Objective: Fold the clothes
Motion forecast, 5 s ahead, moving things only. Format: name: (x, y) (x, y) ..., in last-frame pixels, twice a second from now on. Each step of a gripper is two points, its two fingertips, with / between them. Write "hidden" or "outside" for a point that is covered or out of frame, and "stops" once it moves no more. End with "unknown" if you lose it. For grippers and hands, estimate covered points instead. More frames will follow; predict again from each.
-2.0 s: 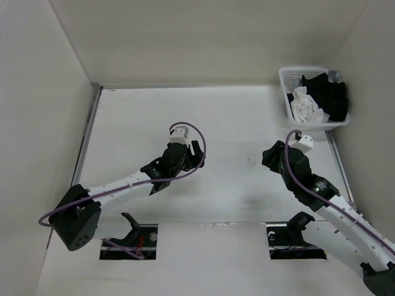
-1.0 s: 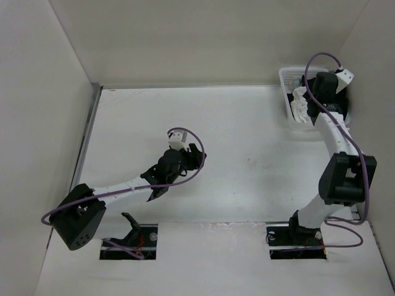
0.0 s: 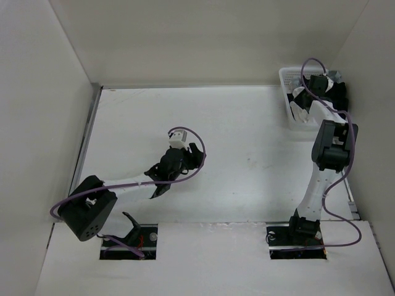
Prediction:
white tank top: (306, 108) (305, 107) (304, 108) (304, 108) (304, 109) (304, 109) (299, 106) (273, 108) (249, 166) (231, 163) (226, 161)
robot's left gripper: (194, 154)/(205, 154) (194, 152)/(204, 152) (191, 147)/(202, 147) (193, 153)/(204, 152) (194, 153)/(204, 152) (194, 154)/(204, 153) (194, 154)/(204, 153) (184, 138)/(193, 137) (166, 145)/(176, 142) (188, 171)/(199, 170) (213, 181)/(215, 181)
robot's right gripper: (298, 102)/(298, 102) (320, 59)/(320, 59) (314, 50)/(319, 53) (296, 103)/(304, 109) (303, 108)/(310, 113) (307, 109)/(308, 110) (311, 80)/(311, 80) (328, 39)/(328, 39) (215, 91)/(215, 91) (247, 92)/(249, 94) (238, 160)/(243, 161)

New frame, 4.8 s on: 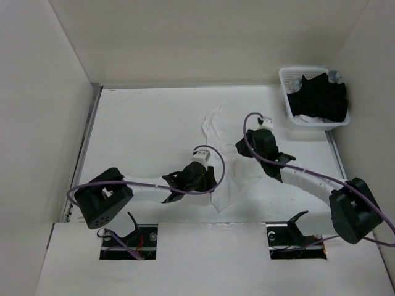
white tank top: (231, 163) (217, 157) (217, 157) (217, 157) (217, 157) (216, 157) (215, 161) (214, 166) (213, 168) (210, 163) (208, 158)
robot's left gripper: (208, 181)/(216, 183) (189, 158)/(197, 157) (181, 182)/(188, 181) (183, 189)/(193, 187) (192, 188)/(195, 188) (186, 186)/(188, 186) (175, 179)/(177, 179) (167, 172)/(168, 171) (161, 172)/(162, 171) (158, 175)/(159, 174) (158, 163)/(159, 162)
robot's right gripper: (237, 143)/(239, 144) (230, 168)/(237, 169) (221, 169)/(227, 169) (221, 168)/(227, 168) (221, 171)/(227, 171) (223, 173)/(223, 173) (232, 171)/(232, 171) (242, 197)/(248, 200) (235, 184)/(242, 188) (233, 166)/(238, 169) (230, 128)/(230, 128)

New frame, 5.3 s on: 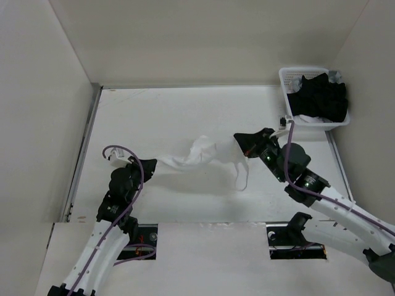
white tank top: (207, 155) (208, 159) (202, 155) (202, 155) (202, 155) (200, 156) (198, 142) (195, 119) (193, 95) (194, 117) (196, 161)
robot's left gripper: (154, 160)/(155, 160) (155, 168)/(156, 167) (155, 168)/(157, 167) (156, 167)/(157, 166) (156, 167)/(157, 166) (156, 166)/(157, 165) (136, 112)/(137, 112) (148, 99)/(149, 98) (145, 72)/(146, 71) (154, 152)/(155, 151) (156, 172)/(157, 171)
robot's right gripper: (235, 133)/(235, 133) (236, 117)/(239, 118) (224, 151)/(227, 152) (223, 155)/(226, 156) (222, 157)/(225, 157) (225, 156)/(225, 156) (273, 104)/(273, 104) (246, 91)/(246, 91) (248, 59)/(248, 59) (238, 155)/(238, 155) (233, 181)/(233, 181)

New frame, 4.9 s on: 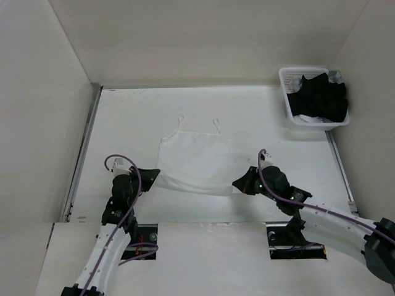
white tank top: (196, 163) (195, 154) (197, 139) (197, 139) (197, 139) (197, 139) (197, 139) (197, 139) (194, 148) (194, 169) (199, 167)
robot's left gripper: (157, 171)/(158, 170) (155, 148)/(156, 147) (159, 121)/(161, 116) (154, 148)/(157, 144) (156, 152)/(161, 146) (159, 149)/(161, 146) (159, 147)/(160, 146) (159, 149)/(159, 148) (152, 139)/(153, 138) (137, 144)/(138, 143) (159, 146)/(160, 145)
robot's right gripper: (233, 182)/(233, 182) (234, 142)/(234, 142) (232, 117)/(233, 117) (236, 140)/(236, 140) (234, 159)/(238, 160) (231, 159)/(235, 161) (228, 158)/(233, 161) (229, 159)/(230, 159) (238, 147)/(238, 147) (252, 154)/(252, 154) (236, 145)/(236, 145)

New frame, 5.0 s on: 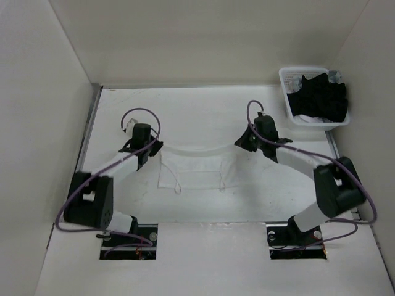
white tank top: (199, 167) (201, 142) (201, 152) (202, 157) (203, 160) (203, 161) (203, 161) (206, 162) (215, 163) (210, 163) (209, 163)
robot's left gripper: (161, 144)/(161, 143) (163, 127)/(164, 126) (159, 144)/(160, 143) (161, 164)/(162, 163) (177, 152)/(180, 150) (168, 157)/(170, 155) (168, 149)/(171, 146) (175, 153)/(178, 151) (184, 159)/(188, 156) (171, 154)/(175, 151) (178, 161)/(183, 158)
robot's right gripper: (236, 143)/(236, 143) (238, 128)/(238, 128) (240, 148)/(240, 148) (242, 164)/(242, 164) (232, 150)/(232, 150) (240, 156)/(240, 156) (239, 158)/(244, 161) (243, 162)/(243, 162) (241, 145)/(241, 145) (196, 152)/(198, 152) (204, 155)/(204, 155)

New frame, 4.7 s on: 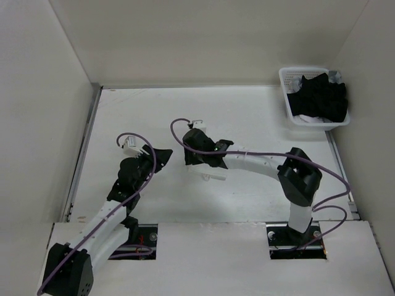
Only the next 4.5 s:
white tank top: (209, 163) (209, 163) (209, 161) (210, 158) (209, 157) (207, 156) (200, 154) (196, 154) stops
robot's left gripper: (167, 153)/(171, 150) (194, 160)/(199, 158) (194, 168)/(198, 166) (189, 170)/(193, 168) (199, 155)/(200, 154) (199, 145)/(200, 145) (189, 145)/(191, 143) (175, 144)/(180, 139) (162, 163)/(174, 159) (148, 173)/(161, 166)
robot's right gripper: (187, 158)/(194, 157) (214, 153)/(214, 153) (210, 154)/(210, 154) (210, 145)/(211, 146) (220, 139)/(220, 139) (218, 157)/(218, 157) (221, 165)/(221, 165) (229, 148)/(232, 148) (242, 153)/(251, 156) (244, 149)/(260, 154)

